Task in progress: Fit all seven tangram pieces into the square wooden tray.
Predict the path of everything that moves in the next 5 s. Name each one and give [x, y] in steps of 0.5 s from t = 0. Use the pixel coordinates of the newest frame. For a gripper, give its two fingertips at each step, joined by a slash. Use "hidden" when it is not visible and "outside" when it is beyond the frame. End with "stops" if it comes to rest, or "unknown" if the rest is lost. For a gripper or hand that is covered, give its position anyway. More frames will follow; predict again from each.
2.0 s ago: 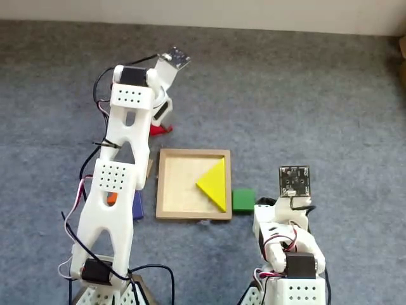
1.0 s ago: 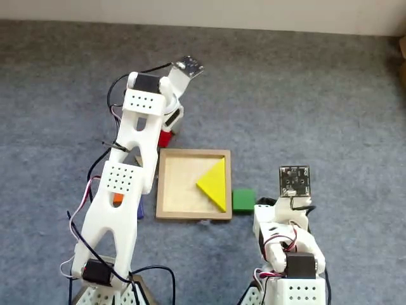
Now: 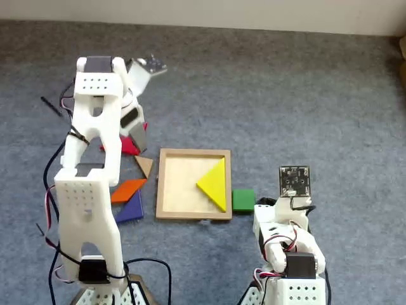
red large triangle: [128, 142] [128, 142] [127, 142] [126, 142] [126, 144] [127, 144] [118, 144] [115, 149] [112, 150] [107, 150] [102, 148]
left gripper: [121, 132]/[143, 151] [124, 136]/[143, 153] [115, 130]/[137, 147] [107, 123]/[131, 141] [107, 131]/[128, 150] [112, 135]/[131, 154] [117, 137]/[134, 155] [121, 137]/[133, 150] [110, 133]/[130, 150] [108, 137]/[123, 152] [104, 138]/[117, 154]

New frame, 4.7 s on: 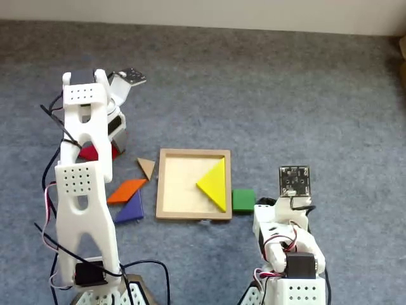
red large triangle: [104, 149] [100, 148] [96, 146] [94, 142] [107, 132] [152, 138] [189, 158] [191, 165] [191, 163] [193, 164] [195, 164]
left gripper: [108, 138]/[122, 152] [102, 138]/[115, 155] [95, 139]/[107, 158] [90, 137]/[101, 157] [101, 128]/[110, 144] [146, 136]/[155, 152] [187, 157]/[194, 174] [188, 158]/[197, 180] [173, 145]/[183, 160] [165, 147]/[175, 161] [165, 149]/[174, 162]

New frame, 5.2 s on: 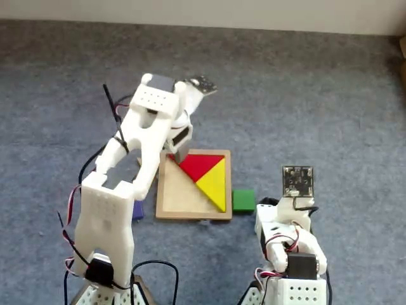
orange parallelogram: hidden [126, 191] [126, 191] [126, 191] [122, 192] [141, 189] [177, 194] [195, 201] [200, 204] [202, 204] [204, 204]
left gripper: [170, 151]/[179, 163] [140, 145]/[152, 159] [122, 177]/[141, 196] [123, 180]/[144, 198] [122, 181]/[133, 193] [142, 179]/[152, 192] [179, 186]/[185, 201] [198, 194]/[201, 213] [198, 196]/[201, 215] [194, 195]/[199, 211] [188, 192]/[194, 204]

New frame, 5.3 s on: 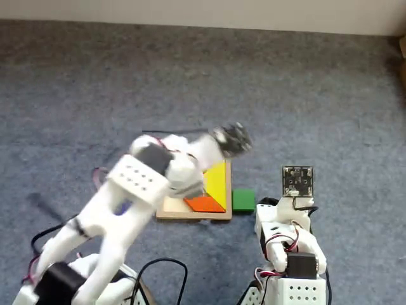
tan small triangle: hidden [147, 166] [147, 166] [147, 173] [148, 180] [147, 184] stops
left gripper: [183, 188]/[190, 198] [130, 164]/[143, 172] [117, 165]/[133, 180] [120, 164]/[137, 178] [123, 164]/[141, 177] [120, 159]/[138, 174] [116, 156]/[134, 172] [127, 163]/[138, 182] [139, 170]/[143, 192] [146, 174]/[147, 197] [146, 175]/[148, 194]

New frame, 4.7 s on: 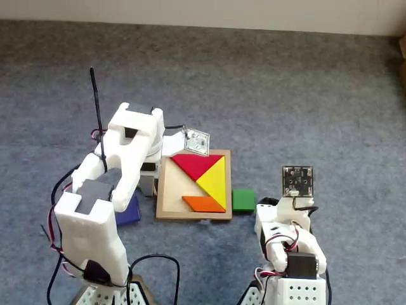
tan small triangle: [147, 186] [147, 183] [144, 182] [144, 181] [144, 180] [143, 179] [141, 177] [140, 178] [140, 178] [141, 177] [136, 178]
left gripper: [146, 175]/[148, 196] [147, 175]/[148, 193] [147, 172]/[150, 189] [144, 172]/[148, 189] [142, 172]/[146, 189] [140, 171]/[144, 187] [139, 169]/[141, 182] [141, 166]/[146, 180] [135, 168]/[142, 183] [138, 170]/[143, 182] [133, 170]/[140, 185]

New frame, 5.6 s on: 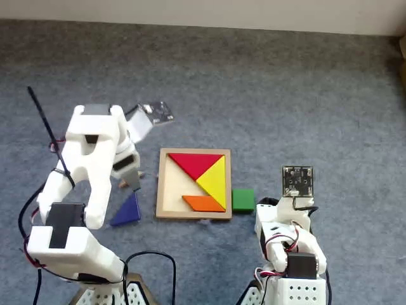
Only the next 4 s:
tan small triangle: [130, 178] [128, 177] [127, 176] [145, 178] [176, 182] [188, 188] [192, 189] stops
left gripper: [126, 170]/[136, 190] [125, 169]/[133, 186] [124, 169]/[131, 183] [143, 172]/[148, 184] [174, 176]/[178, 190] [188, 182]/[190, 200] [185, 175]/[188, 192] [179, 173]/[183, 188] [179, 177]/[182, 191]

